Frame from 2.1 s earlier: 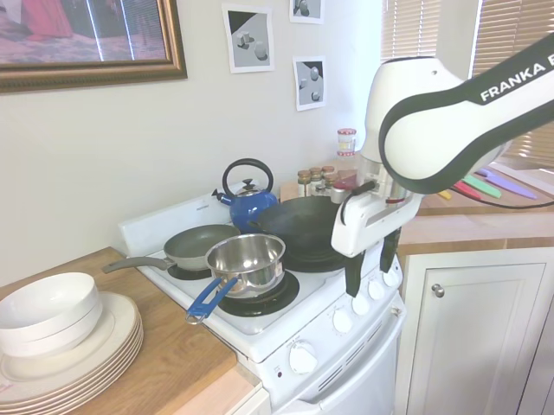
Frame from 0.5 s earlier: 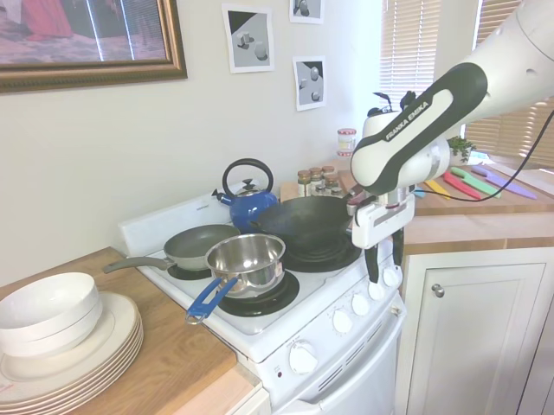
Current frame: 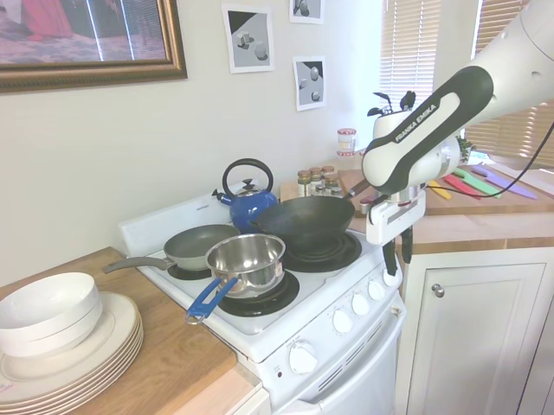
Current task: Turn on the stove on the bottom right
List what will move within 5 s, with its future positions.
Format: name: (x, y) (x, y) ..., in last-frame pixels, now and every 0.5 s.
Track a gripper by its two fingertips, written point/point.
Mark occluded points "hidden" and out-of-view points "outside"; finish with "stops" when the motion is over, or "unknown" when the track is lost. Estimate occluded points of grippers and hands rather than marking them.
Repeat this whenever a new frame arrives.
robot gripper: (392, 274)/(407, 262) (399, 268)/(407, 262) (399, 271)/(404, 268) (400, 273)/(405, 269) (398, 274)/(402, 270) (395, 273)/(400, 269) (393, 272)/(397, 268) (389, 276)/(394, 273) (387, 279)/(393, 275) (387, 278)/(393, 275) (389, 282)/(395, 279)

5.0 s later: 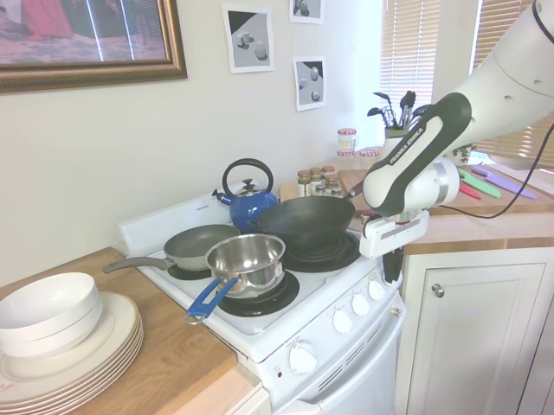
robot gripper: (389, 282)/(395, 279) (388, 280)/(393, 278) (388, 276)/(394, 274) (383, 277)/(389, 275) (383, 280)/(387, 278) (383, 283)/(387, 282) (387, 287)/(390, 286) (392, 288)/(395, 286) (405, 285)/(408, 283) (417, 281)/(420, 279) (416, 272)/(419, 271)

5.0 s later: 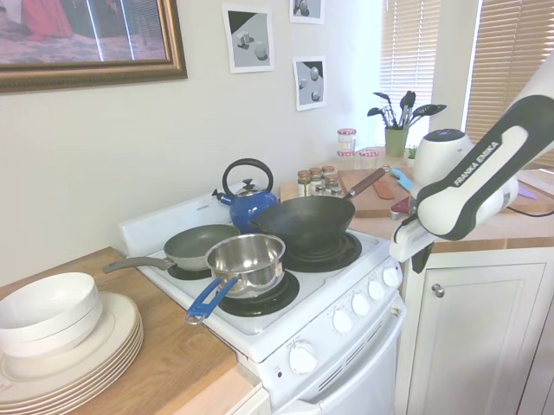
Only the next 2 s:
robot gripper: (416, 272)/(419, 271) (415, 282)/(419, 280) (416, 285)/(420, 284) (401, 292)/(412, 284) (390, 297)/(406, 284)

